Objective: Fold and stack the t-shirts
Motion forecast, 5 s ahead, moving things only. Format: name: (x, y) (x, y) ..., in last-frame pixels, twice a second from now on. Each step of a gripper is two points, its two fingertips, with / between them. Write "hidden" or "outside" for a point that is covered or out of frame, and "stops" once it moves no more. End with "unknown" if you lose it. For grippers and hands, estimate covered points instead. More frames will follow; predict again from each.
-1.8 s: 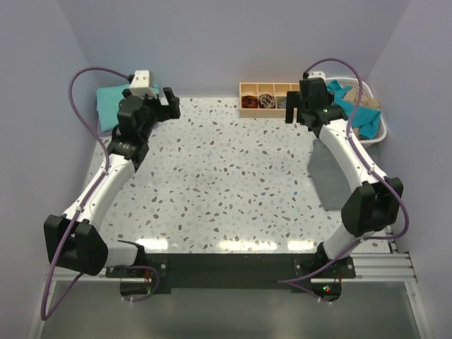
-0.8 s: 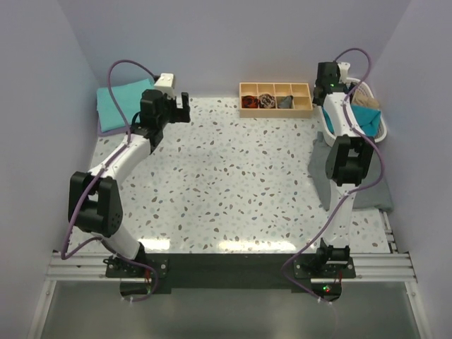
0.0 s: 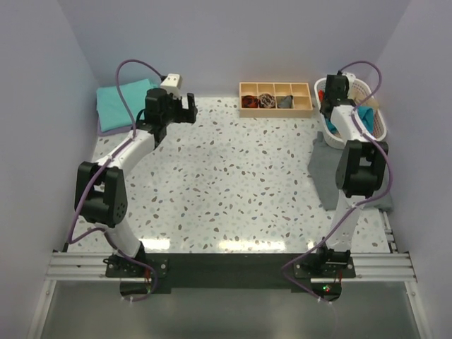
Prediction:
teal t-shirt: (347, 116) (312, 107) (228, 125) (228, 168) (229, 201) (229, 201) (226, 198) (221, 179) (214, 167) (209, 162) (217, 166)
robot's left gripper: (175, 107)/(197, 110) (172, 105)/(194, 108) (150, 100)/(176, 100) (150, 127)/(175, 125) (173, 165)/(195, 165) (189, 182)/(211, 186) (204, 188)/(204, 188) (197, 155)/(197, 155) (176, 141)/(176, 141) (166, 130)/(166, 130) (199, 139)/(199, 139)
robot's right gripper: (331, 111)/(332, 111) (299, 105)/(299, 105) (253, 98)/(253, 98) (254, 170)/(273, 163) (255, 188)/(273, 182) (257, 206)/(275, 203) (263, 207)/(264, 207) (256, 163)/(256, 163) (261, 143)/(261, 143) (266, 148)/(266, 148) (272, 162)/(276, 161)

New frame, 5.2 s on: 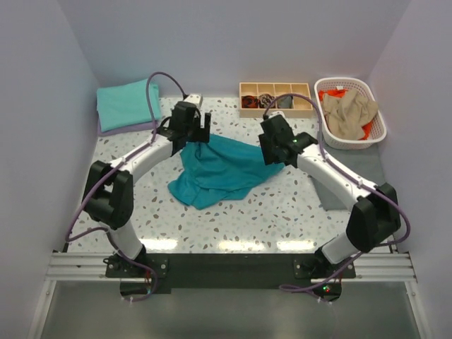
teal t-shirt: (220, 168) (220, 168) (220, 168) (220, 168) (218, 170) (225, 169) (241, 166) (244, 165) (245, 165) (253, 167) (239, 179)
robot's left gripper: (186, 131)/(207, 134) (166, 133)/(191, 133) (161, 148)/(186, 146) (160, 149)/(185, 147) (159, 148)/(183, 146) (162, 149)/(186, 147) (176, 177)/(199, 179) (187, 187)/(204, 189) (191, 190)/(199, 191) (188, 175)/(188, 175) (157, 156)/(157, 156)
robot's right gripper: (270, 158)/(286, 154) (238, 188)/(251, 179) (220, 194)/(231, 182) (222, 189)/(231, 178) (231, 171)/(231, 171) (261, 129)/(261, 129) (293, 122)/(293, 122) (291, 127)/(291, 127) (292, 129)/(292, 129) (300, 128)/(300, 128) (312, 155)/(312, 155)

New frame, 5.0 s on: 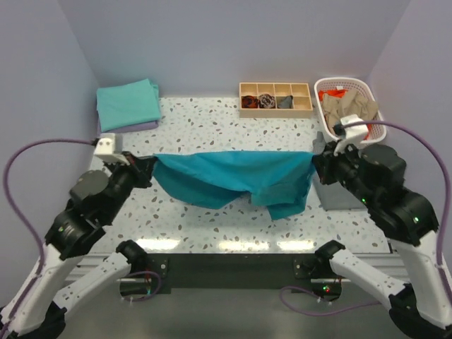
teal t-shirt: (239, 179) (236, 208) (221, 220) (222, 210) (222, 211) (222, 210) (222, 210) (222, 210) (222, 207) (228, 199) (235, 203)
robot's left gripper: (157, 156)/(157, 156) (104, 159)/(104, 159) (171, 164)/(171, 164) (161, 151)/(161, 151) (168, 151)/(168, 151) (169, 150)/(169, 150) (169, 151)/(169, 151) (168, 152)/(168, 152) (163, 153)/(163, 153) (138, 139)/(138, 139) (117, 148)/(117, 148)
robot's right gripper: (312, 155)/(312, 155) (328, 175)/(328, 175) (285, 167)/(285, 167) (279, 149)/(301, 146) (266, 189)/(281, 192) (262, 197)/(270, 200) (265, 196)/(274, 199) (267, 203)/(269, 204) (269, 179)/(269, 179) (312, 144)/(312, 144) (356, 165)/(356, 165)

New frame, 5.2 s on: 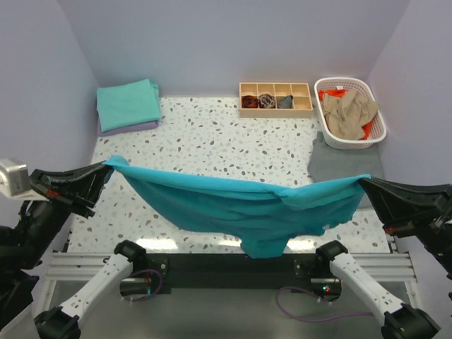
teal t-shirt: (239, 205) (216, 224) (219, 210) (219, 197) (222, 191) stops
robot's left gripper: (111, 160)/(111, 160) (145, 151)/(145, 151) (164, 139)/(164, 139) (163, 143)/(167, 143) (154, 124)/(170, 125) (165, 130)/(183, 132) (170, 131)/(184, 132) (172, 133)/(182, 134) (173, 134)/(181, 134) (167, 135)/(182, 134) (149, 132)/(166, 129)
robot's right gripper: (363, 172)/(363, 172) (302, 152)/(302, 152) (275, 145)/(275, 145) (275, 129)/(275, 129) (279, 128)/(279, 128) (275, 126)/(275, 126) (274, 130)/(274, 130) stops

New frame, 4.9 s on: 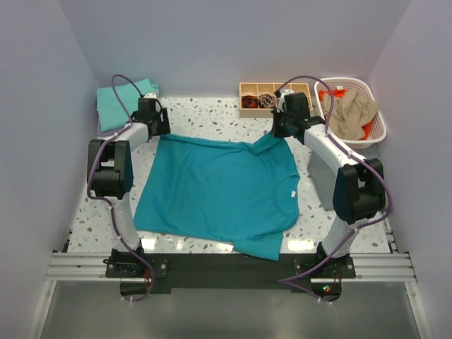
teal t-shirt: (220, 191) (220, 191) (220, 191) (220, 191) (219, 193) (218, 200) stops
robot's left gripper: (149, 131)/(166, 129) (158, 131)/(167, 130) (162, 135)/(166, 135) (161, 128)/(161, 128) (159, 133)/(159, 133) (156, 148)/(156, 148) (153, 160)/(153, 160) (152, 157)/(152, 157) (141, 161)/(159, 156) (167, 144)/(184, 140) (175, 162)/(191, 160)
robot's right gripper: (272, 132)/(272, 132) (272, 132)/(272, 132) (273, 132)/(273, 132) (277, 134)/(277, 134) (280, 140)/(280, 140) (284, 168)/(284, 168) (289, 188)/(289, 188) (284, 182)/(284, 182) (290, 188)/(299, 190) (279, 173)/(287, 175) (277, 176)/(284, 178)

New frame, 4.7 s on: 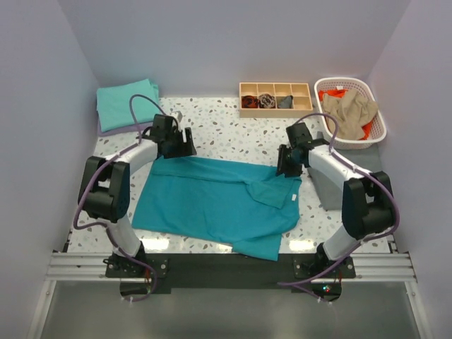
teal t-shirt: (218, 203) (216, 203) (216, 203) (216, 204) (216, 204) (216, 196) (215, 191) (215, 190) (215, 190) (216, 189) (219, 188)
robot's left gripper: (180, 154)/(195, 152) (170, 165)/(187, 163) (161, 171)/(179, 169) (160, 168)/(179, 166) (180, 158)/(197, 157) (185, 156)/(202, 155) (181, 149)/(198, 148) (182, 150)/(200, 149) (221, 163)/(232, 163) (234, 172)/(242, 171) (237, 171)/(245, 170)
robot's right gripper: (277, 174)/(285, 176) (277, 179)/(284, 180) (279, 177)/(287, 178) (274, 167)/(283, 167) (269, 169)/(277, 169) (266, 165)/(274, 166) (269, 152)/(277, 152) (272, 139)/(282, 138) (275, 157)/(285, 157) (273, 162)/(283, 162) (272, 162)/(281, 162)

